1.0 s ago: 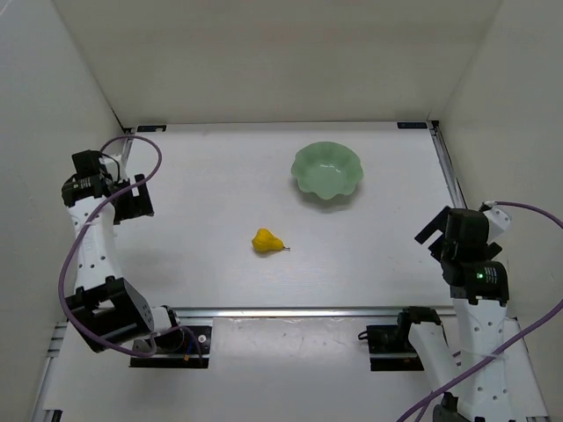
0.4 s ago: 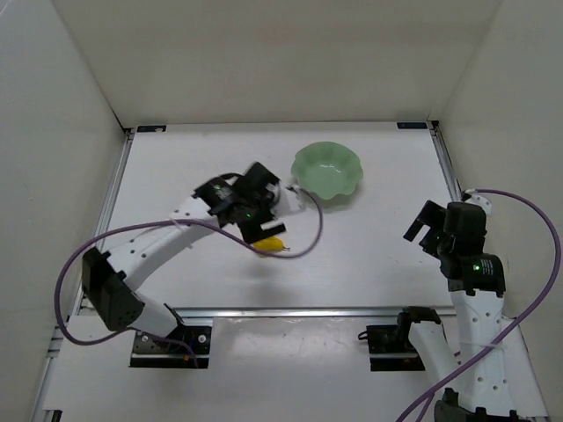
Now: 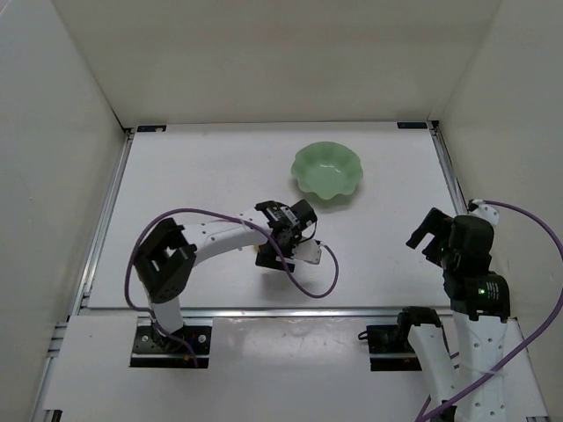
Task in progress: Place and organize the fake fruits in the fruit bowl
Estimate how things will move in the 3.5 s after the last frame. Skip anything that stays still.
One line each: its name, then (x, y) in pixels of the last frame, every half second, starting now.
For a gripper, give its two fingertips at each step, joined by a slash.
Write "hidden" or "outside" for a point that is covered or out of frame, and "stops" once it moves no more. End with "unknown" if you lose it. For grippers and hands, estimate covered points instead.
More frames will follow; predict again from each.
yellow pear: (267, 242) (261, 240) hidden hidden hidden (324, 172) (324, 174) (326, 168)
left gripper: (294, 267)/(297, 248) (294, 248)/(295, 233) (331, 189)/(326, 172) (356, 182)/(350, 164) (359, 172)/(343, 138) (226, 120)/(203, 112) (162, 187)/(141, 187) (165, 204)/(144, 205)
right gripper: (409, 245)/(427, 258) (409, 249)/(427, 261) (409, 249)/(427, 261) (409, 248)/(427, 260) (408, 248)/(426, 259) (404, 249)/(422, 260) (400, 237)/(418, 248) (397, 232)/(415, 243)

